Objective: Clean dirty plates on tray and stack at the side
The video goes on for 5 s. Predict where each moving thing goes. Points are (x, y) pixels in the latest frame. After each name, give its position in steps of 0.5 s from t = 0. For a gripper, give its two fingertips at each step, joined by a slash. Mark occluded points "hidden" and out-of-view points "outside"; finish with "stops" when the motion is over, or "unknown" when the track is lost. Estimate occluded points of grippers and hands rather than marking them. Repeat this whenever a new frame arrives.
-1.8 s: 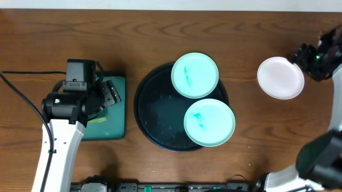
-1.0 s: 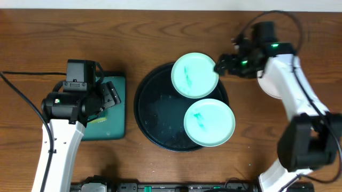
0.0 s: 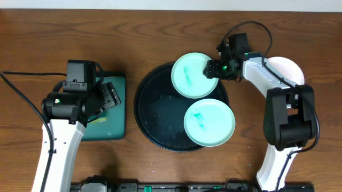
mint green plate: (195, 75) (191, 72) (187, 76) (176, 87) (175, 90) stops
green and yellow sponge: (97, 111) (97, 111) (97, 111) (97, 111) (97, 111) (97, 111) (97, 111) (97, 111) (97, 111) (98, 110) (98, 101)
robot's left gripper: (91, 106)/(113, 95) (91, 107)/(113, 97) (91, 107)/(113, 97) (91, 107)/(113, 97) (92, 109)/(109, 100) (89, 109)/(101, 103) (93, 108)/(104, 102) (90, 108)/(101, 102) (90, 105)/(98, 102) (95, 104)/(96, 103) (100, 103)/(100, 102)
robot's right gripper: (204, 72)/(218, 74) (211, 71)/(212, 71) (209, 78)/(209, 78) (195, 89)/(195, 89) (196, 91)/(196, 91) (196, 91)/(196, 91) (197, 91)/(197, 91) stops

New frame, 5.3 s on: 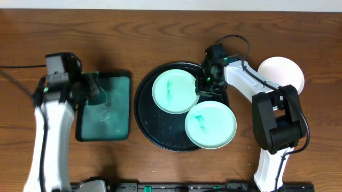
mint green plate: (176, 92) (176, 92) (176, 92) (176, 92) (176, 92) (176, 92) (168, 97) (162, 101) (164, 101) (162, 101) (157, 103)
green and yellow sponge: (95, 89) (94, 84) (93, 79) (96, 81) (103, 93) (111, 106) (129, 106) (148, 102) (162, 105) (169, 105) (157, 105)
robot's left gripper: (90, 87)/(91, 87) (83, 81)/(84, 81) (90, 77)/(91, 77) (89, 77)/(90, 77) (89, 80)/(90, 80) (106, 106)/(107, 106) (130, 97)/(130, 97) (145, 100)/(146, 100) (177, 102)/(177, 102) (175, 103)/(176, 102) (144, 98)/(145, 98)
robot's right gripper: (197, 93)/(197, 93) (198, 93)/(198, 93) (198, 94)/(198, 94) (198, 94)/(198, 94) (198, 94)/(198, 94) (198, 94)/(198, 94) (189, 97)/(189, 97) (182, 102)/(182, 102) (186, 102)/(186, 102) (186, 102)/(186, 102) (181, 103)/(181, 103)

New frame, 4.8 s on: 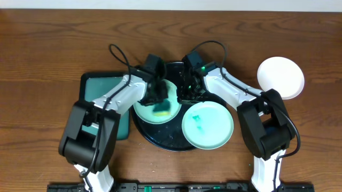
mint green plate: (157, 101) (157, 105) (160, 108) stops
mint green plate: (208, 125) (210, 121) (216, 117) (218, 115) stops
green and yellow sponge: (161, 103) (152, 107) (154, 110) (156, 101) (157, 97) (157, 97) (157, 98) (156, 97) (152, 93) (121, 92) (105, 94)
robot's left gripper: (158, 100)/(158, 99) (139, 104)/(140, 103) (174, 114)/(174, 114) (164, 106)/(164, 106) (118, 88)/(120, 87) (129, 91)/(144, 88) (148, 98)/(163, 97) (153, 102)/(160, 102) (150, 94)/(151, 94) (110, 87)/(111, 86) (107, 102)/(111, 100)

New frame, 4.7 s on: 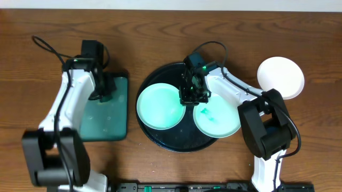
mint green plate: (161, 106) (161, 106) (161, 107) (160, 102) (169, 91) (185, 79) (193, 77) (196, 77) (200, 77) (195, 79) (212, 72)
green and yellow sponge: (105, 91) (106, 97) (106, 103) stops
robot's left gripper: (103, 93)/(104, 93) (105, 104)/(114, 100) (96, 94)/(115, 84) (91, 97)/(111, 86) (91, 98)/(112, 86) (91, 98)/(112, 86) (91, 98)/(112, 87) stops
robot's right gripper: (184, 104)/(184, 104) (184, 104)/(184, 104) (184, 105)/(184, 105) (184, 104)/(184, 104) (185, 98)/(185, 98) (210, 76)/(210, 76) (216, 73)/(216, 73) (207, 69)/(207, 69) (206, 69)/(206, 69) (201, 71)/(201, 71) (204, 78)/(204, 78)

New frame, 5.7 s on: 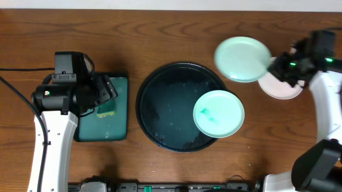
mint green plate: (243, 59) (277, 74) (281, 78) stops
mint green plate: (219, 114) (219, 114) (219, 114) (219, 114) (219, 114) (219, 111) (223, 100) (225, 95) (226, 95) stops
robot's right gripper: (269, 69)/(269, 69) (302, 89)/(302, 89) (305, 89)/(309, 96) (287, 75)/(291, 80) (242, 95)/(253, 99) (238, 114)/(249, 117) (235, 112)/(236, 112) (234, 111)/(237, 112) (211, 99)/(219, 100) (210, 88)/(219, 89) (213, 98)/(213, 98)

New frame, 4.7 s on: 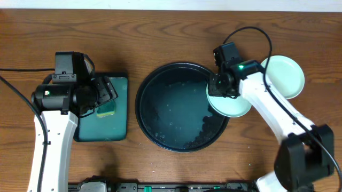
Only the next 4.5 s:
mint green plate: (229, 94) (227, 95) (222, 97) (221, 97) (220, 97) (219, 97) (216, 95) (214, 92) (213, 92) (209, 92)
robot's right gripper: (216, 90)/(217, 90) (207, 98)/(207, 98) (182, 107)/(184, 107) (206, 87)/(223, 87) (236, 107)/(252, 112) (228, 108)/(243, 114) (224, 99)/(238, 105) (226, 95)/(239, 99) (230, 98)/(235, 99) (232, 97)/(232, 97)

